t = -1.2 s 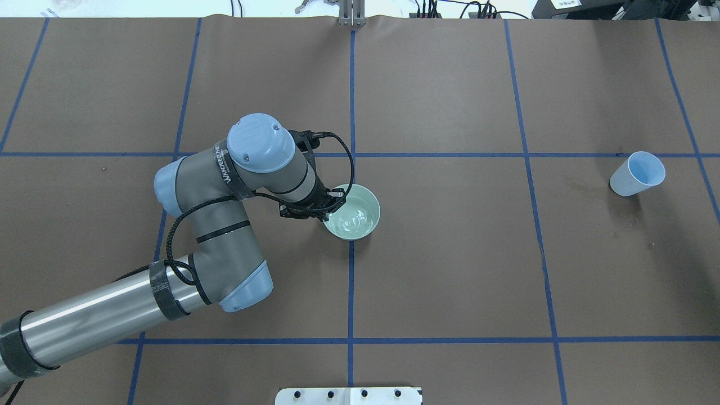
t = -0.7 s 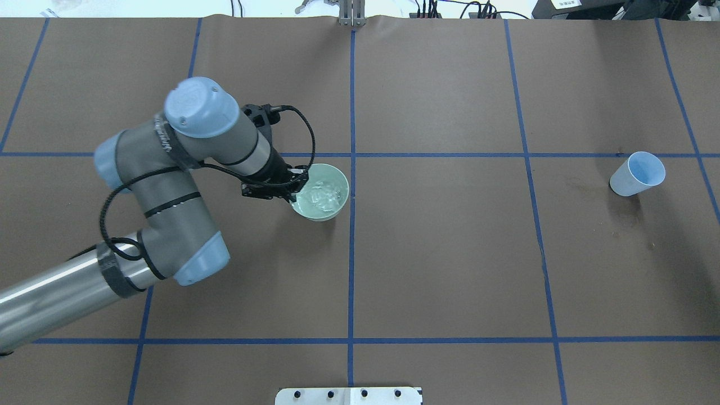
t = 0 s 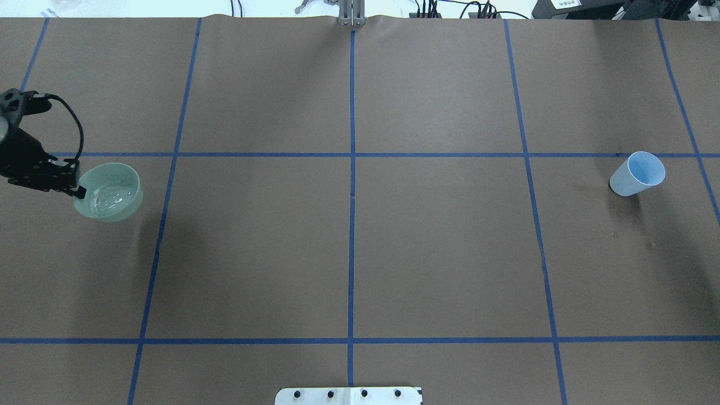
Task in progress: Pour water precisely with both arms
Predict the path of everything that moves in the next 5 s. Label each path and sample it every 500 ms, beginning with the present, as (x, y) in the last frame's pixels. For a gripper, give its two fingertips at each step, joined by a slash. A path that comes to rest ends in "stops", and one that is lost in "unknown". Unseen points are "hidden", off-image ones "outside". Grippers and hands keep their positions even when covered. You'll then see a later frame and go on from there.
pale green bowl: (108, 191) (81, 196) (67, 197) (61, 202) stops
robot's left gripper: (85, 196)/(86, 196) (47, 203)/(48, 203) (37, 202)/(38, 202) (14, 202)/(36, 199) outside outside outside outside outside outside outside

